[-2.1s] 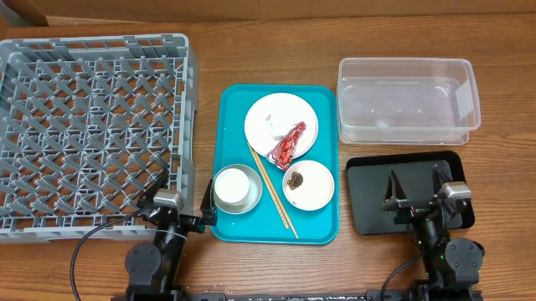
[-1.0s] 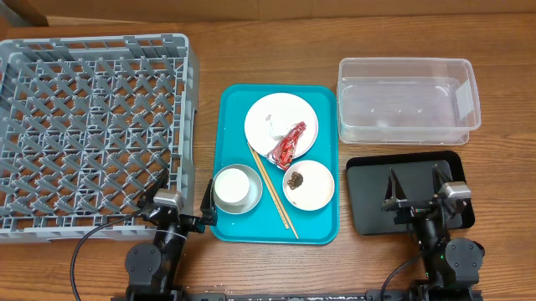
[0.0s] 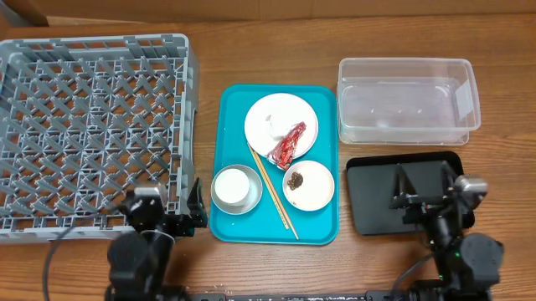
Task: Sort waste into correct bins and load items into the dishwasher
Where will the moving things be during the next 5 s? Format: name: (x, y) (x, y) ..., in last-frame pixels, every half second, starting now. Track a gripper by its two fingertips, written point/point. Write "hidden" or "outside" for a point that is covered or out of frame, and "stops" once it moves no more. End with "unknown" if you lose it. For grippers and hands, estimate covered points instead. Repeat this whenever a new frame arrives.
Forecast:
red foil wrapper: (286, 145) (286, 145) (286, 145) (286, 145) (286, 147) (337, 92) (386, 112) (389, 108) stops
robot's right gripper: (397, 167)/(441, 166) (387, 126)/(431, 127) (293, 125)/(331, 115) (271, 131)/(305, 127) (285, 151)/(292, 151) (361, 84)/(361, 85) (325, 77)/(355, 79) (270, 142)/(292, 135) (292, 104)/(300, 102) (269, 135)/(285, 131) (301, 116)/(302, 116)

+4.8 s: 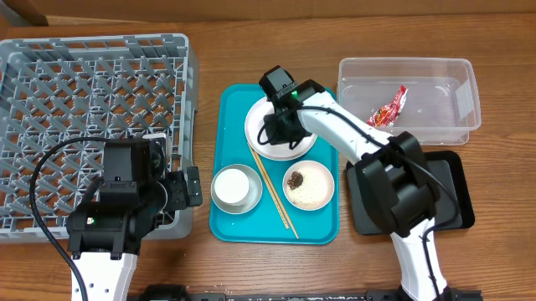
crumpled white napkin: hidden (389, 35) (379, 99) (383, 99) (385, 100) (385, 100) (385, 100) (385, 100) hidden (385, 100) (385, 100)
pale pink bowl: (308, 185) (308, 185) (308, 185) (308, 185) (308, 185) (308, 185) (308, 185) (316, 181) (363, 164) (383, 171) (410, 161)
brown food scrap: (295, 180) (295, 180) (295, 180) (295, 180) (295, 180) hidden hidden hidden hidden hidden (420, 184)
white rice: (308, 187) (308, 187) (308, 187) (308, 187) (308, 187) (308, 187) (308, 187) (316, 184) (368, 173) (392, 199) (401, 199)
robot's right gripper: (284, 138)/(284, 137) (382, 65)/(383, 65) (398, 86)/(411, 92) (424, 104)/(441, 112) (363, 154)/(387, 153) (282, 188)/(303, 180) (283, 199)/(289, 197) (296, 182)/(296, 182) (351, 154)/(351, 154) (390, 162)/(390, 162) (422, 149)/(422, 149)

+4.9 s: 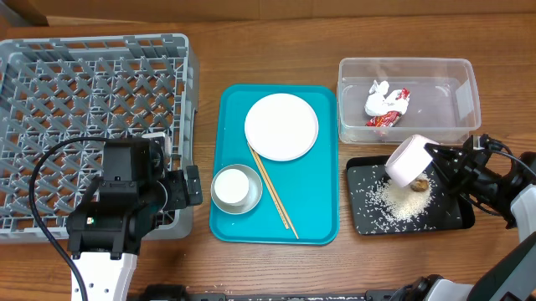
pale pink bowl: (410, 161) (410, 161) (406, 158) (396, 150) (369, 139) (292, 123) (283, 125) stops
white cup: (232, 186) (232, 186) (232, 186) (232, 186) (232, 186) (232, 186) (232, 186) (232, 186) (246, 167) (261, 135) (263, 123)
robot's left gripper: (152, 183)/(198, 178) (152, 183)/(198, 178) (152, 183)/(198, 178) (152, 183)/(198, 177) (152, 181)/(198, 175) (152, 181)/(198, 175) (153, 180)/(198, 175) (153, 181)/(198, 175) (153, 181)/(199, 176) (197, 151)/(234, 152) (249, 115)/(262, 139)
robot's right gripper: (422, 149)/(422, 150) (422, 149)/(422, 149) (419, 154)/(419, 154) (414, 156)/(414, 156) (358, 139)/(358, 139) (274, 137)/(274, 137) (260, 147)/(272, 141) (242, 181)/(255, 175) (260, 183)/(260, 183) (302, 112)/(302, 112) (281, 128)/(281, 128)

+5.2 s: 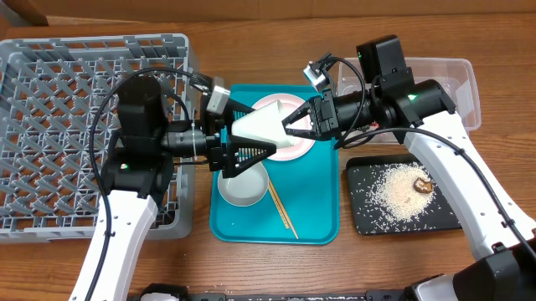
white cup: (261, 125) (262, 126) (244, 123) (122, 152) (110, 180) stops
grey bowl: (243, 181) (243, 181) (243, 181) (243, 181) (243, 181) (243, 181) (243, 181) (236, 172) (190, 127) (125, 98) (129, 92)
wooden chopstick: (276, 195) (276, 195) (276, 195) (276, 195) (276, 195) (276, 195) (277, 195) (281, 193) (294, 184) stops
robot's left gripper: (268, 118)/(274, 148) (275, 122)/(281, 144) (246, 125)/(261, 134) (112, 172)/(138, 157) (101, 189)/(126, 174) (87, 173)/(126, 148) (221, 142)/(261, 151) (265, 194)/(266, 195) (213, 128)/(213, 128) (132, 99)/(132, 99) (136, 99)/(138, 98)
robot's right gripper: (280, 130)/(280, 130) (279, 130)/(279, 130) (297, 121)/(310, 126) (383, 121)/(405, 128) (389, 128)/(413, 133) (389, 130)/(413, 136) (387, 130)/(414, 136) (387, 132)/(415, 138) stops

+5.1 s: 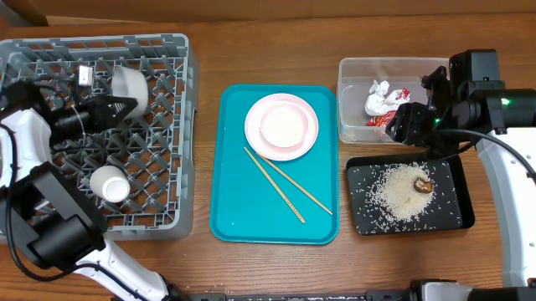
grey bowl: (130, 91) (135, 86) (135, 86) hidden hidden hidden (137, 85) (135, 88) (122, 97) (107, 112) (101, 132)
robot's left gripper: (133, 102)/(136, 102) (110, 123)/(110, 123) (126, 94)/(134, 93) (157, 86)/(176, 88) (149, 95)/(168, 97) (156, 99)/(163, 100) (151, 91)/(151, 91) (148, 96)/(148, 96) (131, 105)/(131, 105) (98, 127)/(98, 126) (98, 137)/(100, 128)

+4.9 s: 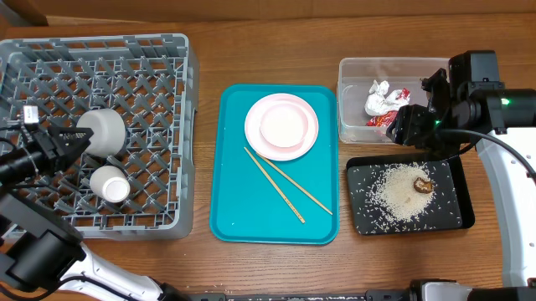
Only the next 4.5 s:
pale pink bowl: (283, 125) (283, 125) (283, 125) (283, 125) (283, 125) (214, 74) (160, 78) (124, 95) (128, 83) (143, 82)
robot's left gripper: (91, 139)/(93, 130) (153, 115)/(161, 113) (255, 112)/(272, 121) (291, 131)/(306, 143) (292, 137)/(292, 137) (222, 63)/(222, 63) (153, 66)/(153, 66) (127, 86)/(127, 85) (124, 76)/(124, 76) (154, 76)/(154, 76)
robot's right gripper: (388, 137)/(416, 144) (402, 144)/(432, 152) (420, 141)/(464, 161) stops

